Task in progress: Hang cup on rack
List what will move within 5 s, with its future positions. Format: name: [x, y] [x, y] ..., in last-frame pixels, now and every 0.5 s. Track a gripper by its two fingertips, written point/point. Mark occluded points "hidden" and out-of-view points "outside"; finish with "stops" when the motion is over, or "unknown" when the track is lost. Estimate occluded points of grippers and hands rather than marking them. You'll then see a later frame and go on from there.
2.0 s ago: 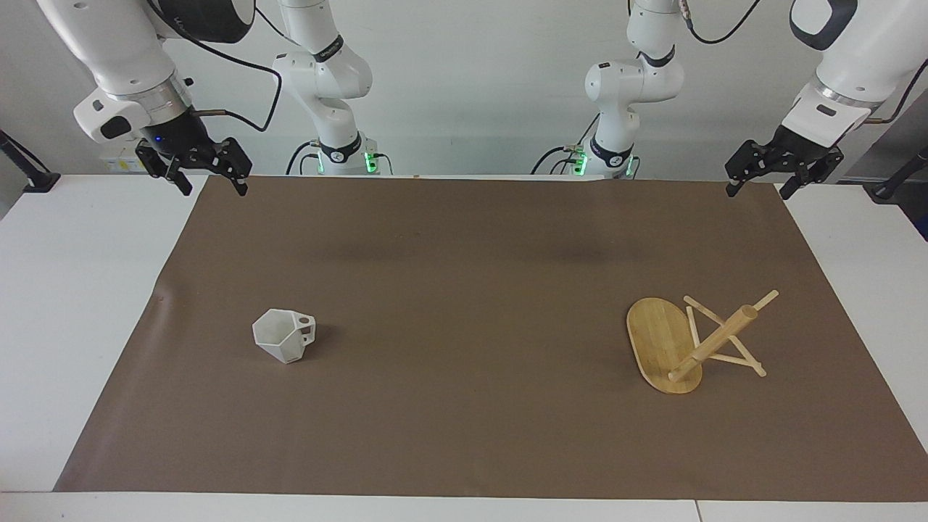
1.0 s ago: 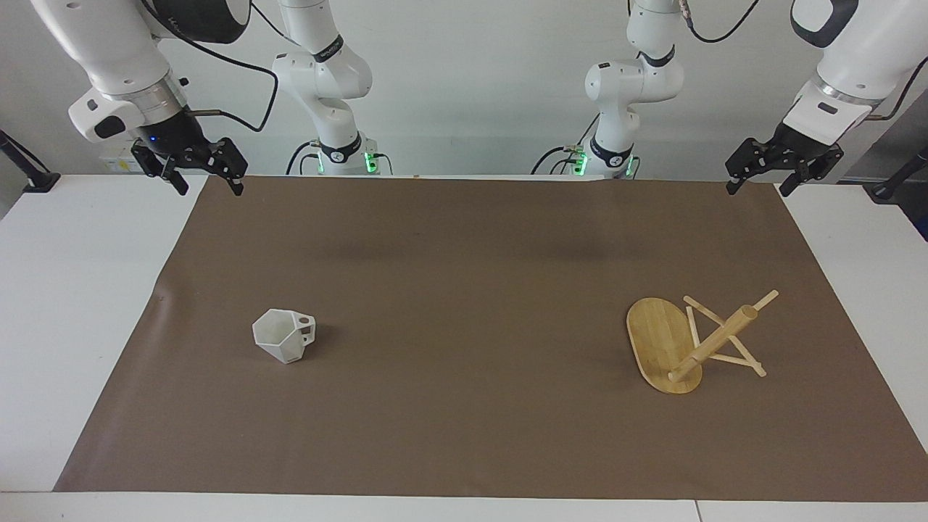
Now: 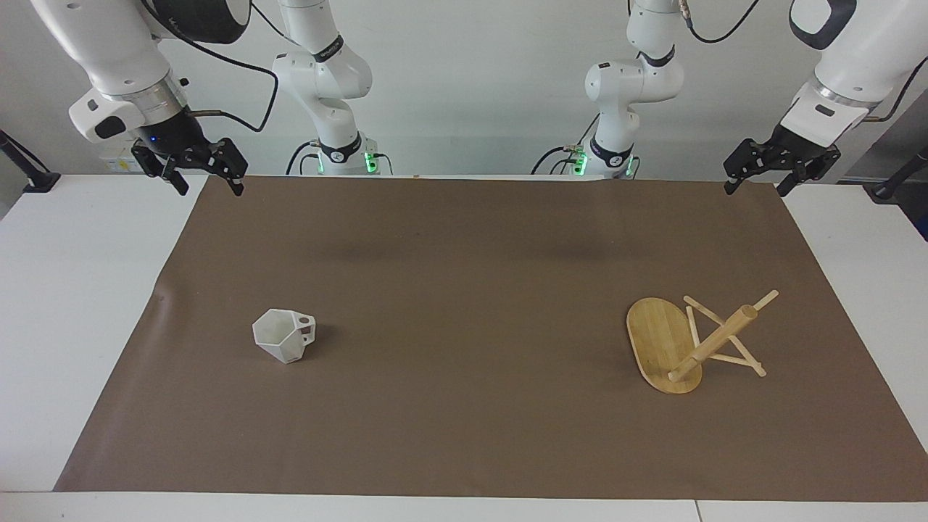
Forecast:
robot's right gripper: [186, 191]/[238, 192] [185, 191]/[237, 192] [187, 207]/[239, 207] [199, 236]/[249, 237] [216, 286]/[262, 287] [222, 311]/[268, 311] [232, 329]/[278, 329] [234, 334]/[278, 334] [236, 334]/[280, 334] [243, 335]/[276, 335] [259, 337]/[264, 337]

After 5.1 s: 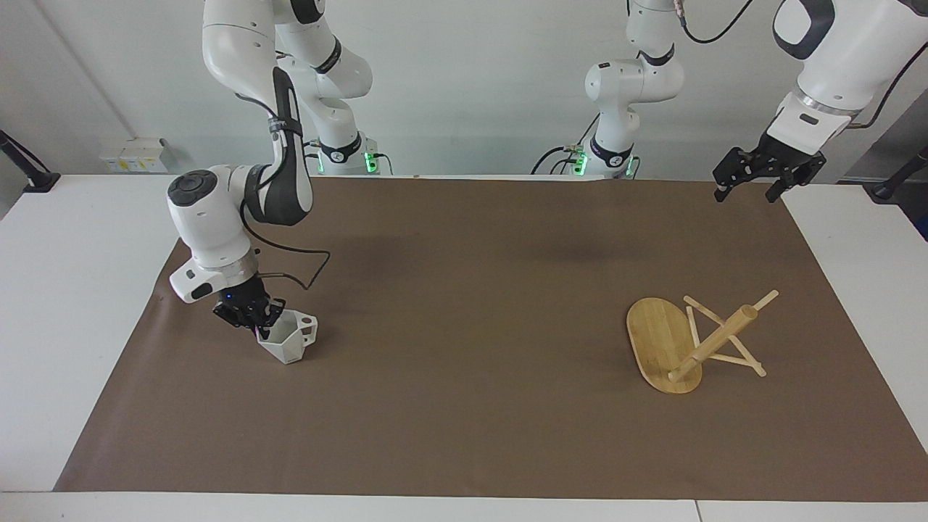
white faceted cup: [287, 335] [287, 333] [284, 318] [271, 275] [273, 232] [304, 212] [356, 202] [414, 186] [462, 176] [513, 175] [547, 176]
robot's left gripper: [722, 197]/[770, 197] [722, 198]/[770, 197] [723, 201]/[770, 198] [720, 201]/[765, 198] [716, 201]/[758, 197] [712, 201]/[753, 196] [710, 200]/[750, 194] [696, 200]/[724, 189] [685, 201]/[682, 176] [659, 204]/[642, 168] [613, 212]/[595, 172]
robot's right gripper: [259, 337]/[264, 337] [260, 336]/[264, 336] [256, 322]/[260, 322] [242, 279]/[247, 279] [232, 227]/[237, 227] [271, 216]/[275, 216] [328, 207]/[333, 206] [389, 195]/[393, 194] [436, 181]/[439, 180] [490, 185]/[494, 184] [527, 182]/[530, 181]

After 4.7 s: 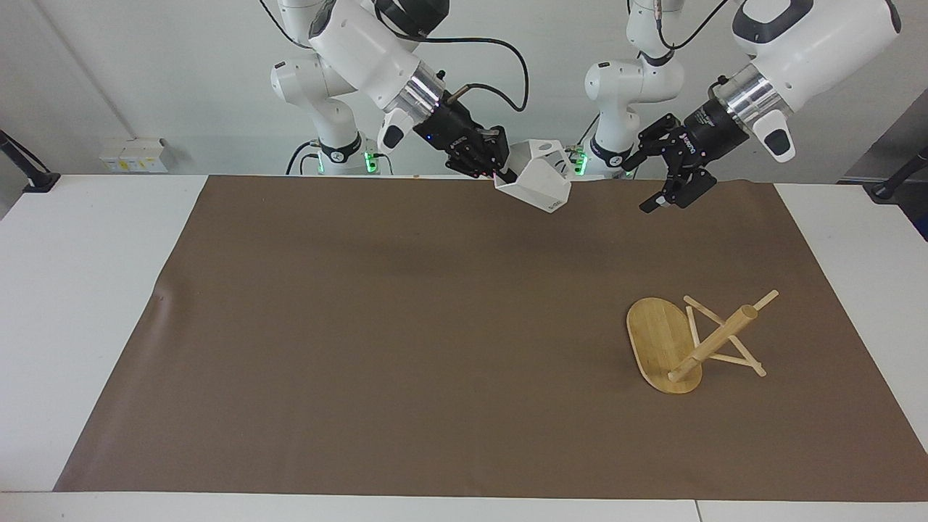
white faceted cup: [536, 175] [553, 176] [560, 177] [559, 178] [558, 178] [556, 180] [565, 185] [593, 218] [621, 252] [640, 284] [654, 301]
robot's left gripper: [643, 208]/[625, 170] [603, 212]/[585, 172] [584, 216]/[567, 175] [583, 217]/[566, 176] [576, 212]/[564, 182] [577, 212]/[565, 182] [588, 215]/[573, 185] [611, 235]/[588, 205] [649, 260]/[620, 234] [653, 288]/[624, 267] [664, 296]/[635, 278]
robot's right gripper: [510, 183]/[514, 181] [531, 185]/[535, 184] [533, 185]/[537, 184] [533, 185]/[536, 184] [532, 187]/[535, 185] [529, 187]/[538, 184] [513, 188]/[546, 175] [507, 194]/[541, 180] [458, 222]/[499, 205] [369, 248]/[413, 228] [301, 250]/[349, 237]

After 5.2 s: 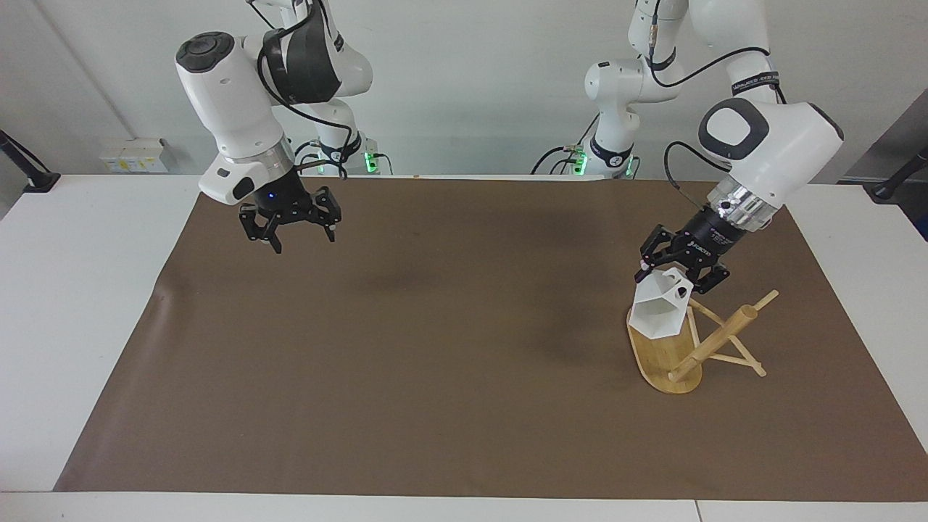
white faceted cup: [661, 303] [673, 313] [682, 318] [685, 320] [691, 322] [692, 322] [692, 331] stops
robot's left gripper: [669, 300]/[640, 282] [678, 308]/[649, 292] [686, 312]/[656, 297] [689, 314]/[660, 301] [693, 314]/[665, 302] [692, 314]/[664, 302] [697, 313]/[661, 298] [701, 310]/[661, 291] [712, 278]/[668, 252] [708, 264]/[668, 232] [722, 251]/[696, 218]
robot's right gripper: [281, 250]/[330, 239] [247, 245]/[298, 238] [228, 234]/[279, 232] [210, 218]/[262, 218] [201, 210]/[254, 211] [198, 210]/[251, 212] [200, 210]/[253, 212] [200, 210]/[253, 212] [200, 210]/[253, 212] [199, 209]/[252, 212] [193, 208]/[245, 211]

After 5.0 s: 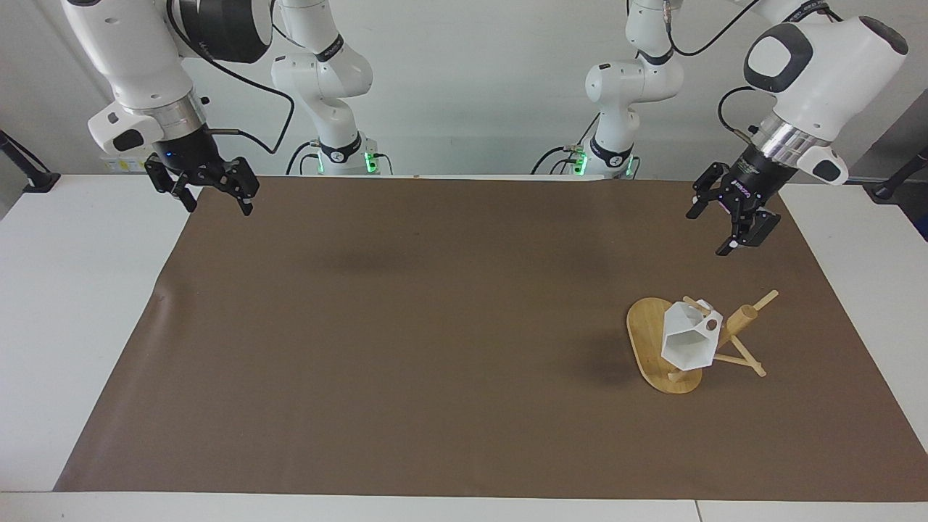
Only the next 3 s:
robot's left gripper: [722, 252]/[694, 218] [732, 246]/[728, 217] [733, 233]/[756, 213] [727, 210]/[772, 205] [732, 181]/[785, 183] [729, 182]/[782, 185] [736, 180]/[790, 183]

